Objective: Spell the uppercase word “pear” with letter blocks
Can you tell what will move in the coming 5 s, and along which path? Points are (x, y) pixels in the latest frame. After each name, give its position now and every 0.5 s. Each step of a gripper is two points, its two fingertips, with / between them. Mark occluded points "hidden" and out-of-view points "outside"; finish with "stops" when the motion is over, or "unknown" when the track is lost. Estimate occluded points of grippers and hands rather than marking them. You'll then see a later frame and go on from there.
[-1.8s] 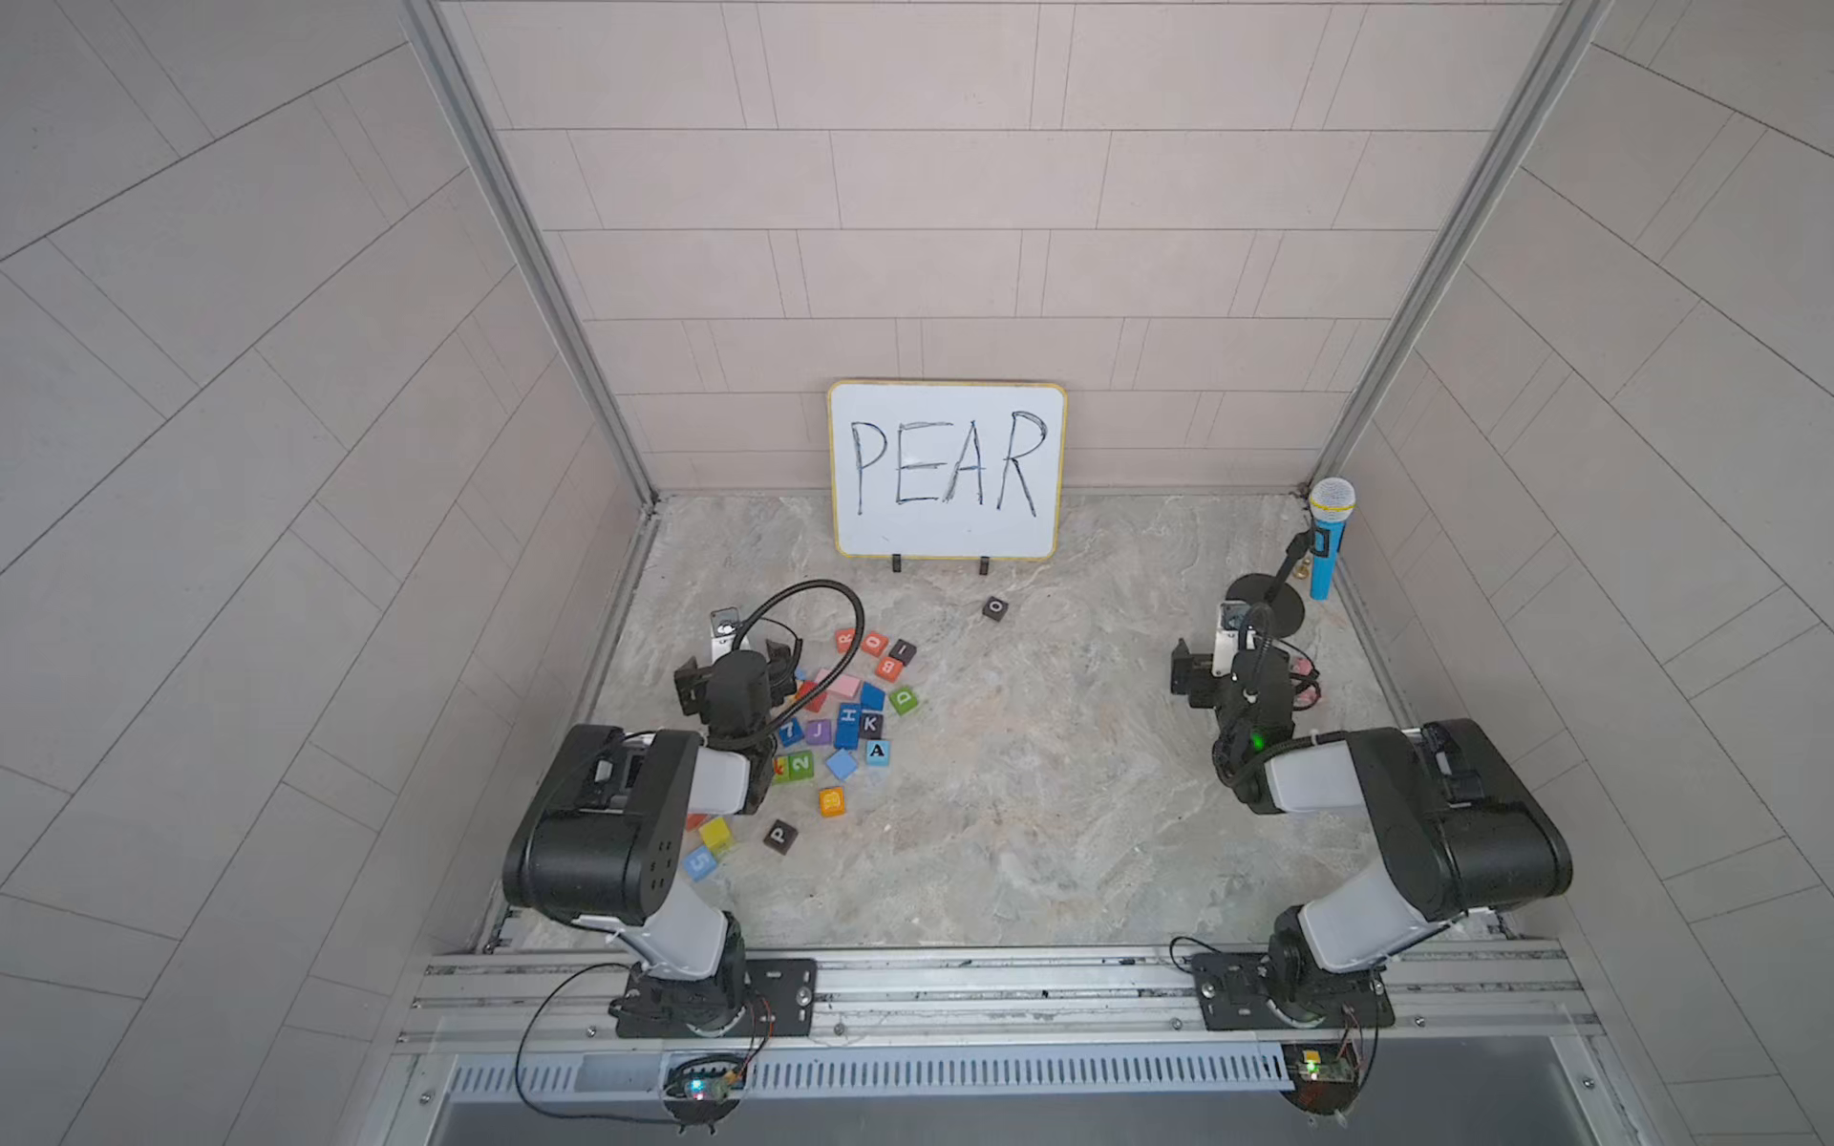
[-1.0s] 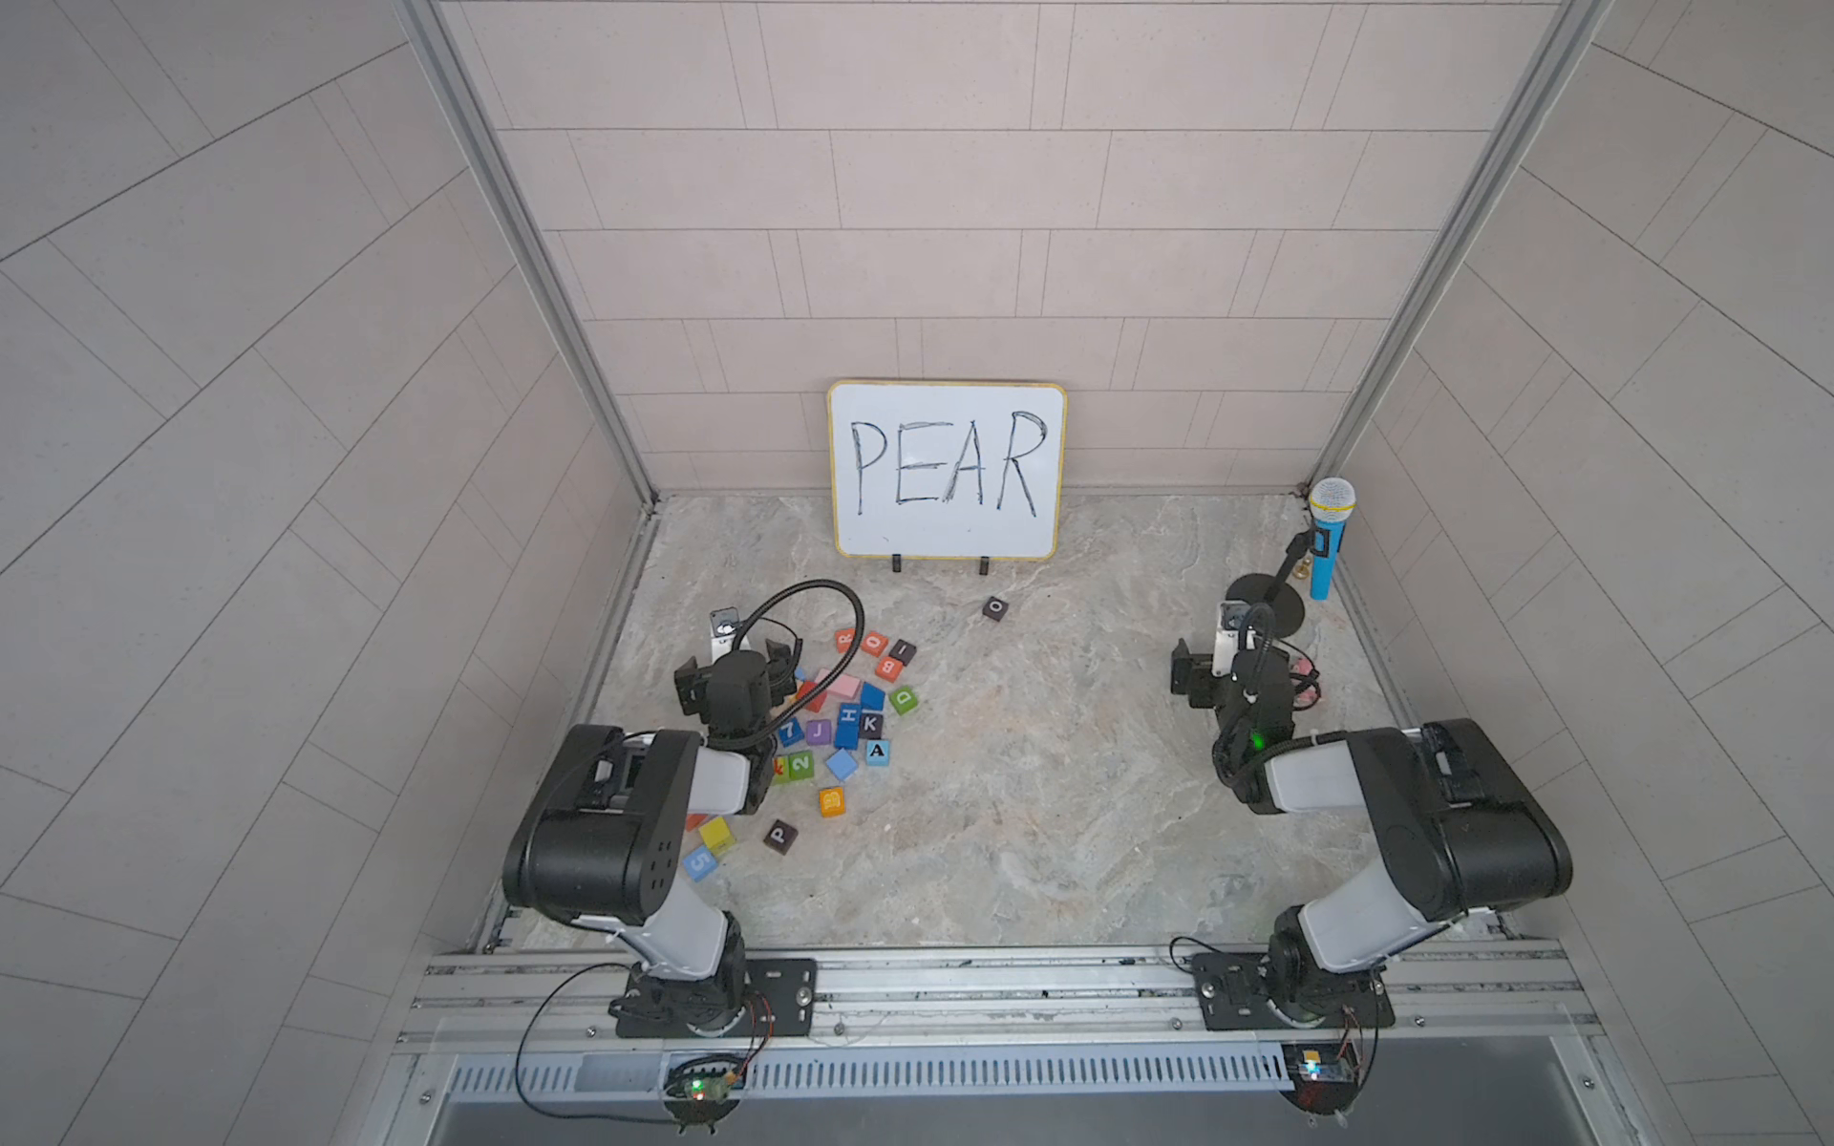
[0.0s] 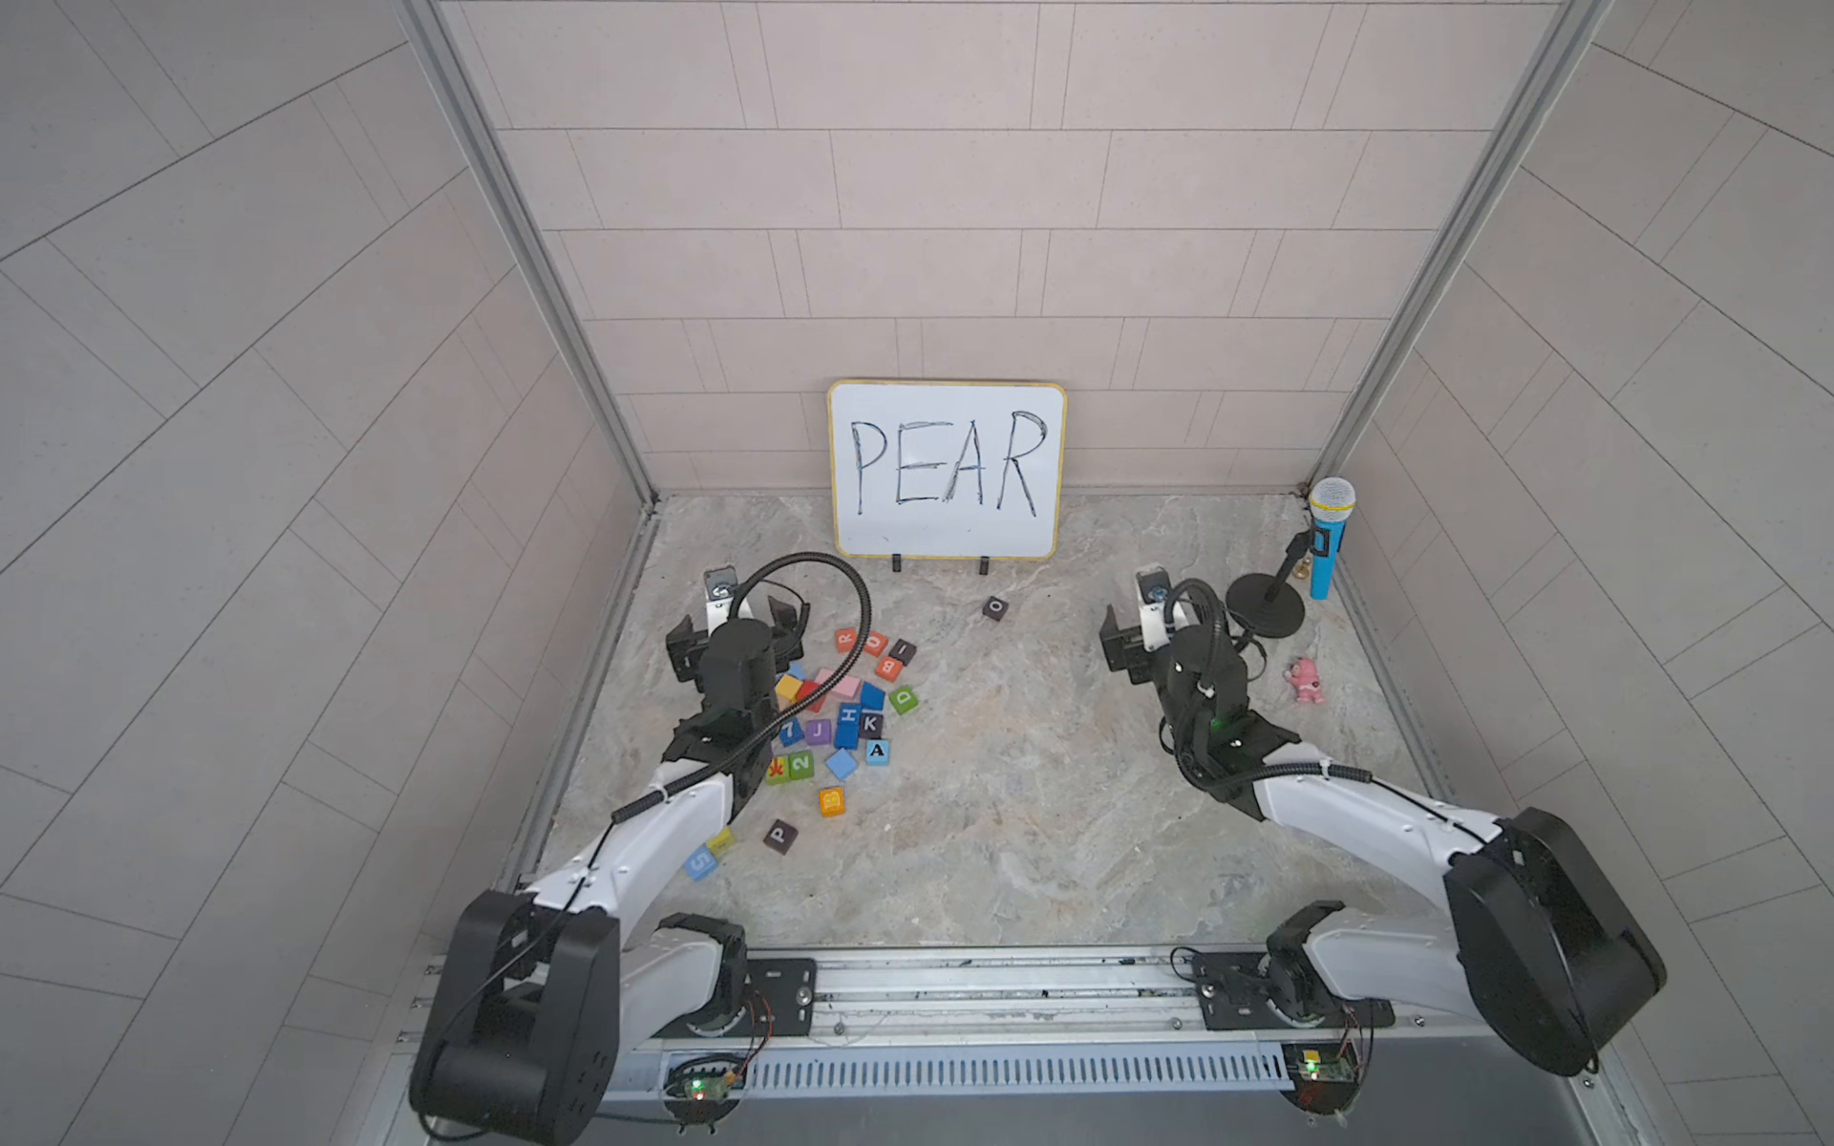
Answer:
left gripper: (682, 625)/(799, 605) (673, 699)/(785, 688) (713, 783)/(797, 759) (745, 846)/(805, 812) (754, 848)/(805, 817) (756, 851)/(800, 822) (763, 849)/(795, 824) (765, 847)/(794, 825) (765, 846)/(794, 825) (765, 843)/(794, 823) (782, 812)/(812, 797)
right gripper: (1109, 616)/(1215, 613) (1020, 693)/(1106, 682) (979, 725)/(1050, 707) (948, 748)/(1009, 725) (946, 748)/(1009, 725) (946, 748)/(1009, 725) (950, 754)/(1011, 729) (951, 756)/(1012, 731) (951, 754)/(1012, 731) (951, 753)/(1012, 731) (970, 752)/(1034, 731)

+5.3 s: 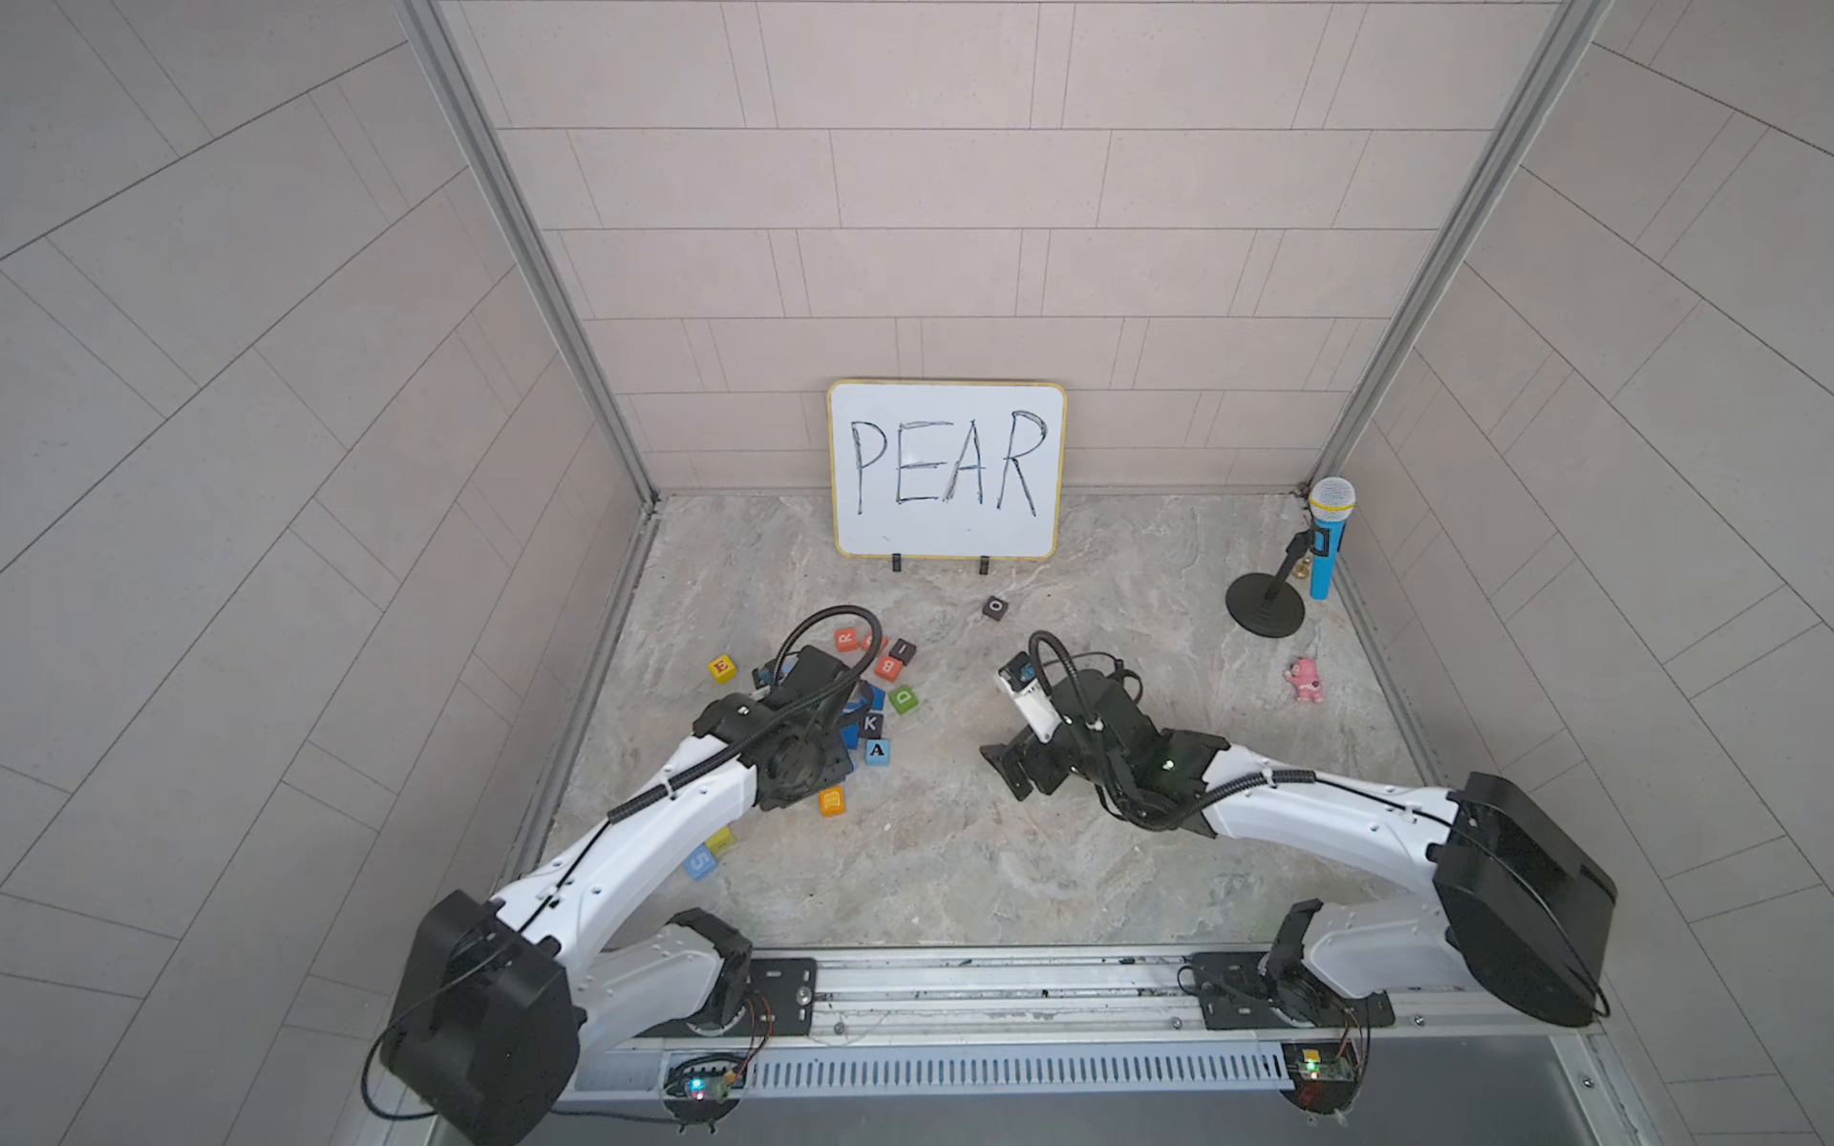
left gripper: (794, 791)/(825, 779) (897, 776)/(928, 771) (960, 789)/(992, 786) (983, 788)/(1014, 788) (983, 794)/(1015, 794) (980, 793)/(1018, 793) (975, 783)/(1020, 783) (926, 736)/(971, 731) (835, 695)/(878, 683) (763, 682)/(805, 664) (724, 673)/(767, 653)
right gripper: (983, 751)/(1049, 731) (1057, 771)/(1132, 759) (1093, 758)/(1170, 759) (1103, 756)/(1181, 759) (1103, 756)/(1181, 759) (1102, 757)/(1179, 759) (1082, 764)/(1156, 762) (1025, 788)/(1090, 772) (974, 799)/(1029, 776) (947, 802)/(995, 778) (918, 795)/(969, 772)

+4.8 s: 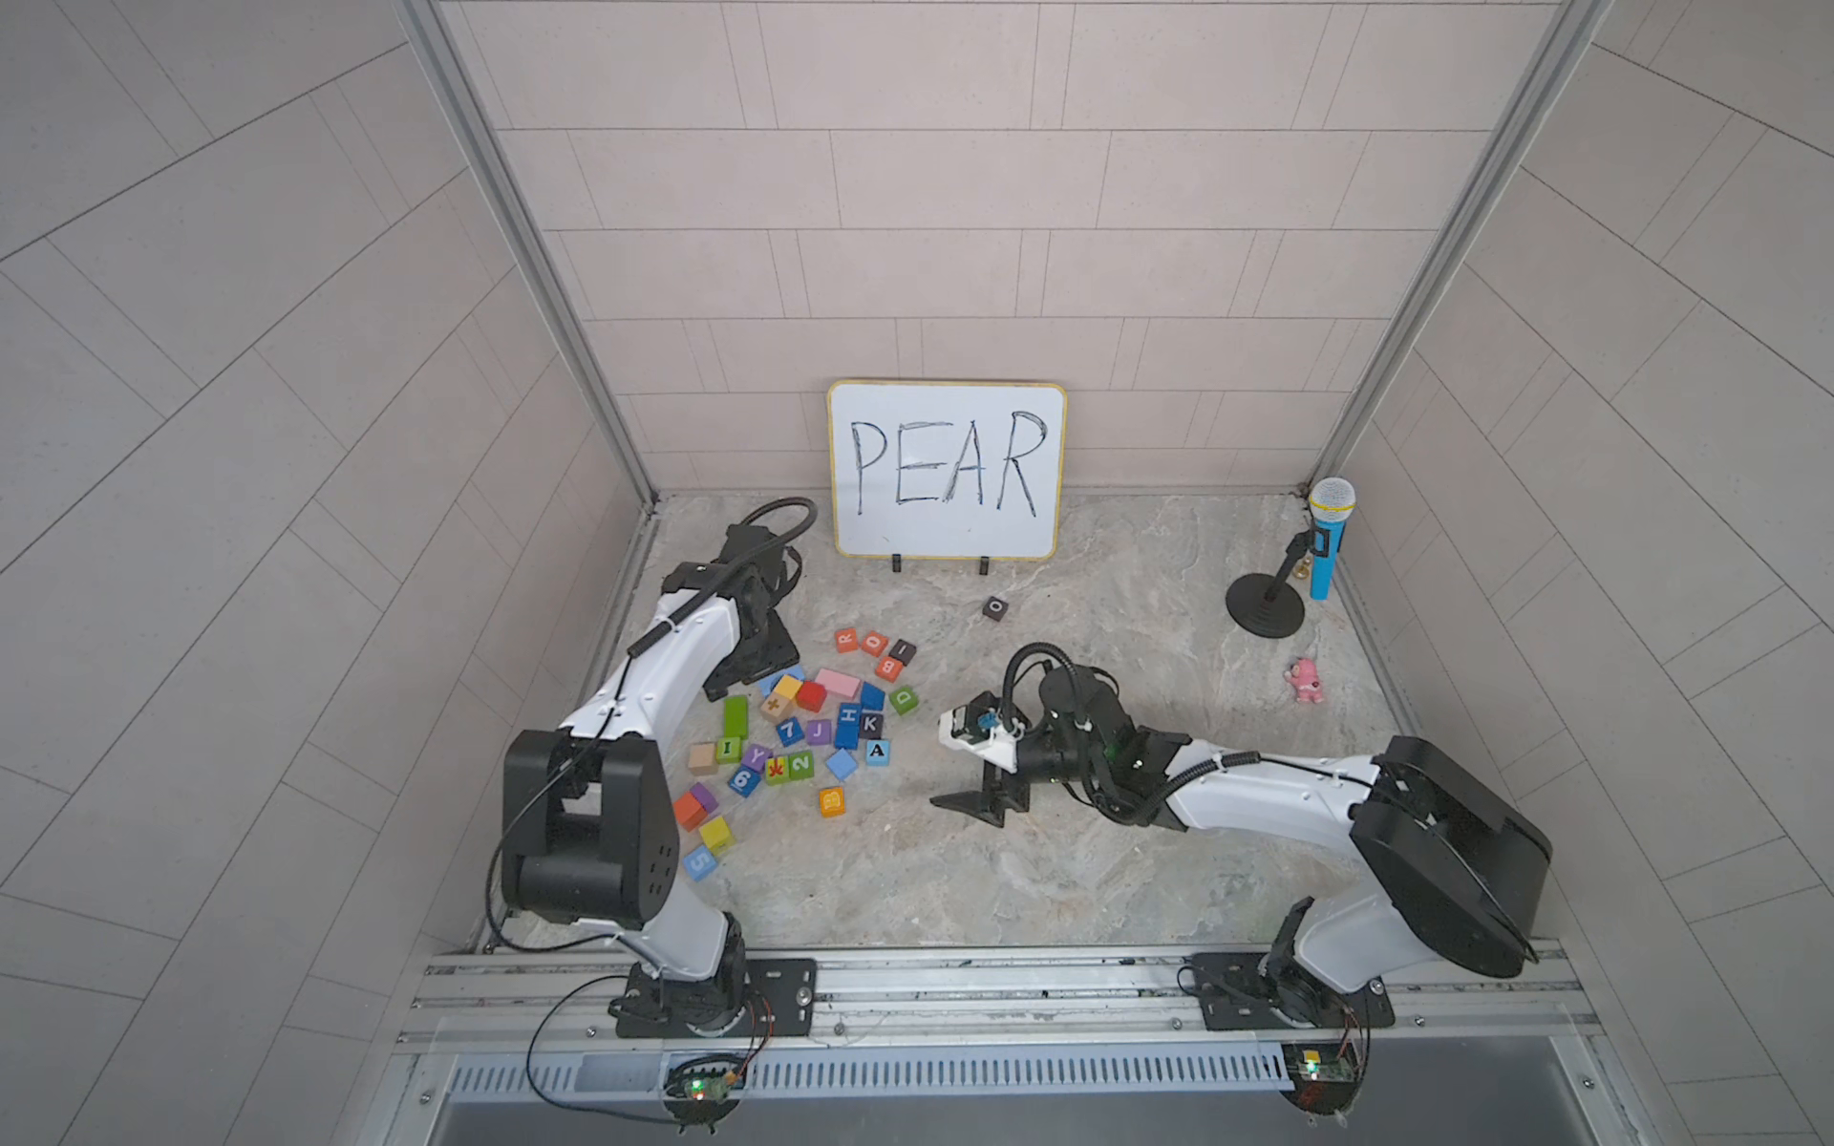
yellow letter E block: hidden hidden (719, 668) (719, 668) (722, 668) (722, 668) (744, 636) (829, 644) (917, 696) hidden hidden
left gripper: (734, 679)/(777, 659) (713, 666)/(756, 646) (702, 663)/(742, 643) (702, 668)/(739, 650) (707, 670)/(737, 655) (708, 670)/(737, 656) (730, 639)/(759, 624) (815, 645)/(844, 635) (903, 693)/(934, 689) (986, 760)/(1018, 759) (1020, 791)/(1052, 791)
right gripper: (931, 799)/(980, 776) (903, 790)/(956, 767) (886, 782)/(940, 761) (885, 782)/(937, 759) (888, 785)/(942, 762) (893, 785)/(947, 762) (921, 797)/(976, 774) (991, 813)/(1048, 790) (1045, 803)/(1111, 791) (1087, 779)/(1160, 786) (1124, 756)/(1199, 782)

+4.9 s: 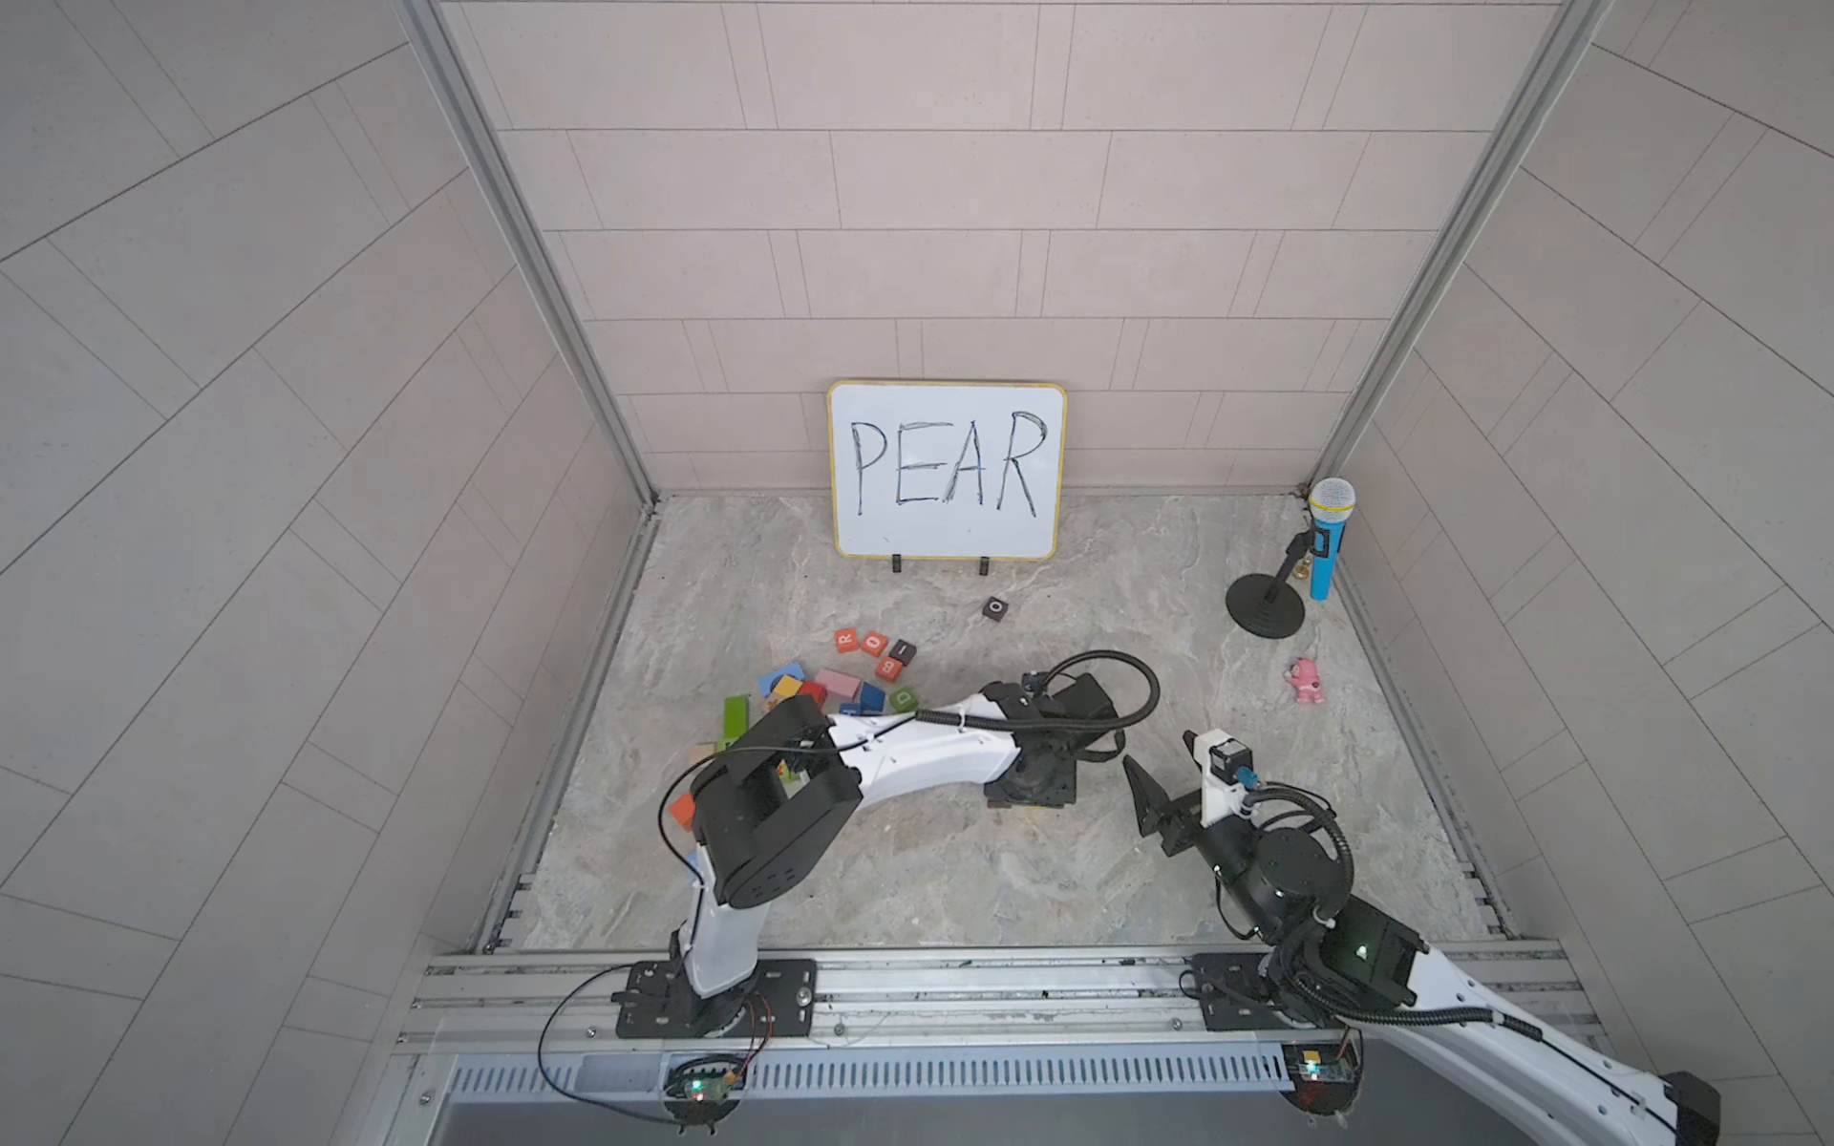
left gripper: (1020, 791)/(1052, 791) (1020, 791)/(1052, 791) (1020, 791)/(1052, 791) (1016, 787)/(1056, 787) (1011, 757)/(1056, 757) (932, 736)/(978, 732) (867, 741)/(913, 733) (854, 745)/(900, 738) (854, 745)/(900, 739) (854, 745)/(900, 739) (823, 755)/(867, 741)
right gripper: (1123, 756)/(1198, 782) (1127, 754)/(1201, 780) (1129, 753)/(1203, 779) (1129, 753)/(1203, 779) (1123, 757)/(1198, 777) (1086, 753)/(1151, 763) (1046, 770)/(1095, 770) (1021, 783)/(1064, 780) (1016, 787)/(1055, 784) (1017, 788)/(1056, 787) (976, 767)/(1018, 766)

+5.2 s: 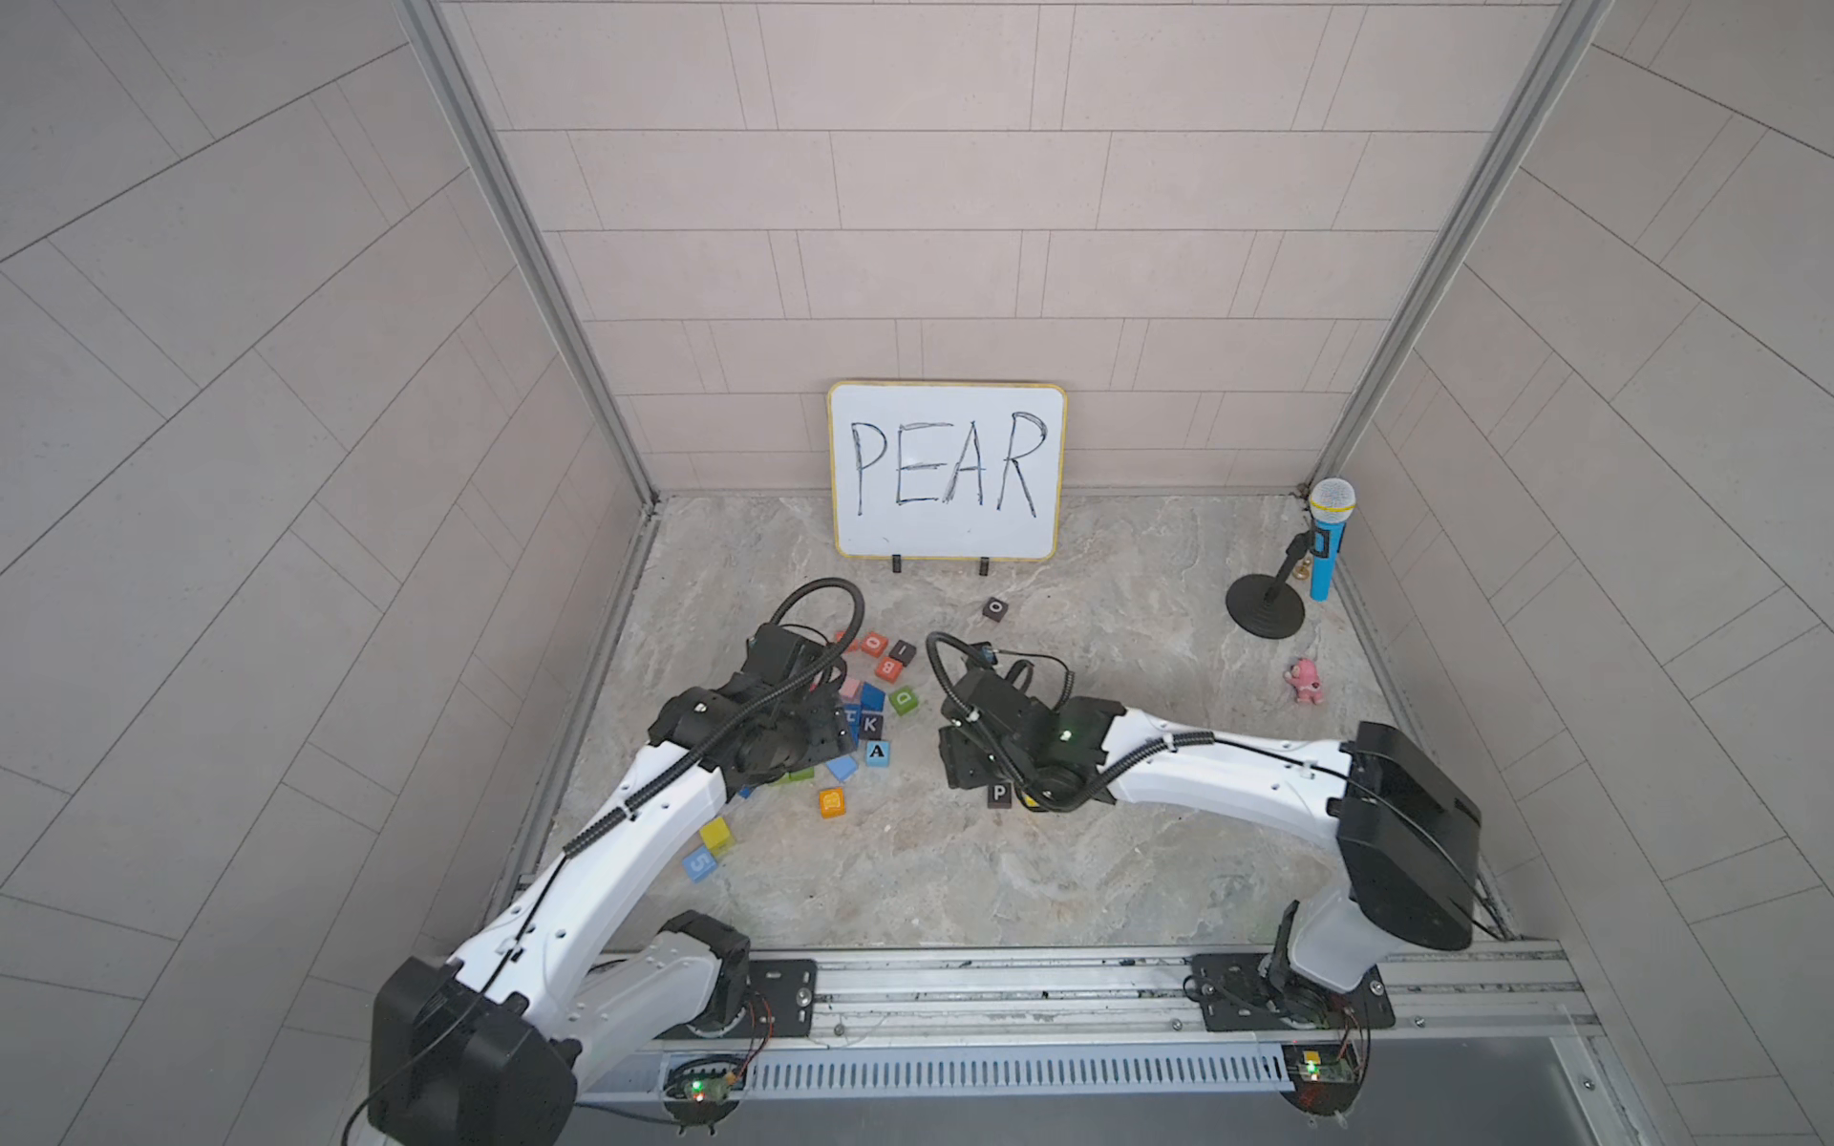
left gripper: (802, 762)/(845, 742) (762, 778)/(813, 745) (763, 776)/(815, 742) (765, 776)/(820, 742) (765, 776)/(820, 742) (765, 776)/(820, 742) (767, 776)/(821, 741) (777, 772)/(832, 732) (834, 758)/(888, 723) (875, 754)/(929, 722) (887, 751)/(942, 719)
right gripper: (949, 753)/(991, 751) (884, 756)/(927, 751) (865, 757)/(905, 748) (863, 759)/(899, 747) (863, 756)/(897, 745) (863, 756)/(891, 745) (866, 755)/(894, 744) (889, 744)/(918, 735) (1002, 757)/(1031, 753) (1067, 777)/(1096, 774) (1082, 784)/(1111, 781)

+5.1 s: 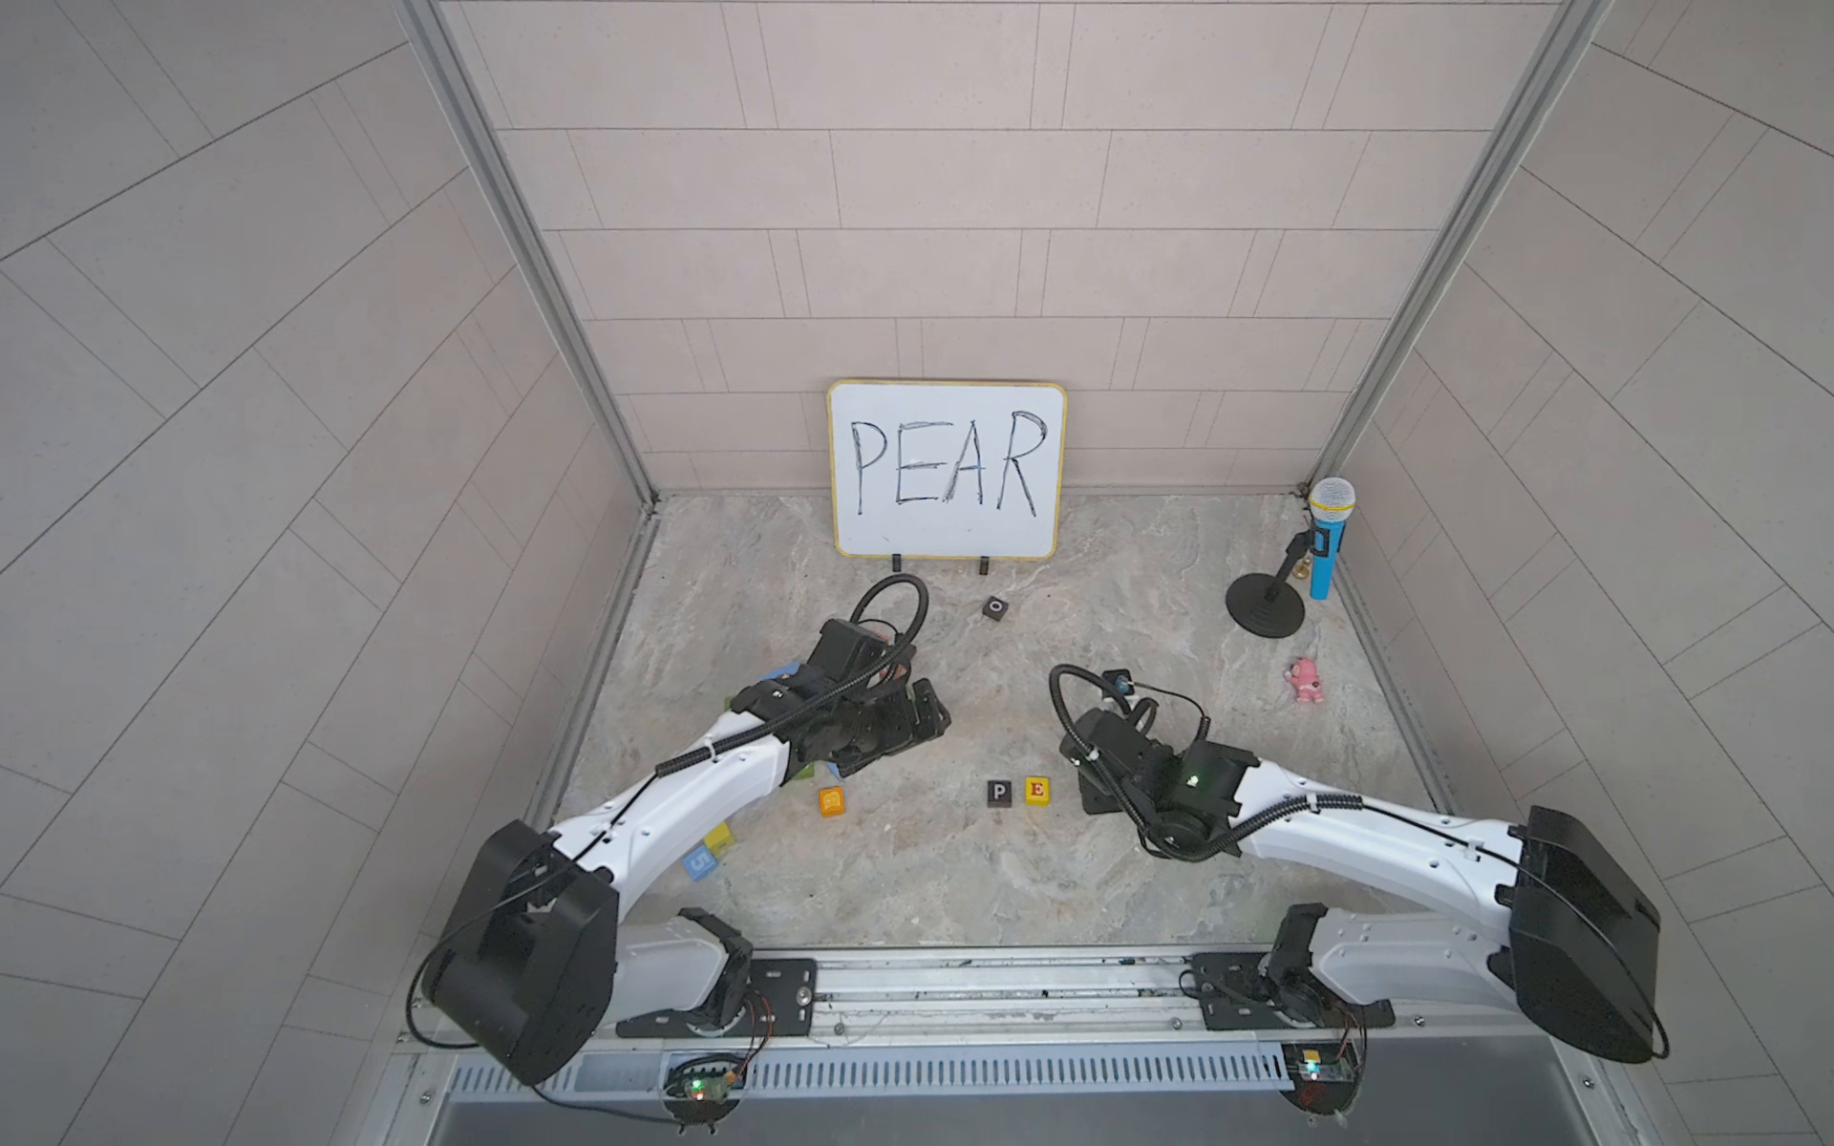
left gripper: (888, 751)/(943, 719) (888, 751)/(943, 719) (888, 751)/(943, 719) (888, 751)/(943, 719) (884, 751)/(940, 719) (883, 751)/(938, 719) (883, 751)/(937, 719) (882, 751)/(937, 719) (876, 749)/(934, 715) (849, 740)/(906, 706) (811, 722)/(868, 690)
right gripper: (1083, 785)/(1112, 782) (1085, 795)/(1114, 792) (1076, 804)/(1105, 802) (1069, 799)/(1097, 799) (1067, 797)/(1097, 797) (1066, 796)/(1097, 796) (1064, 796)/(1100, 796) (1064, 796)/(1104, 796) (1065, 793)/(1109, 792) (1058, 765)/(1104, 762) (1043, 748)/(1089, 742)

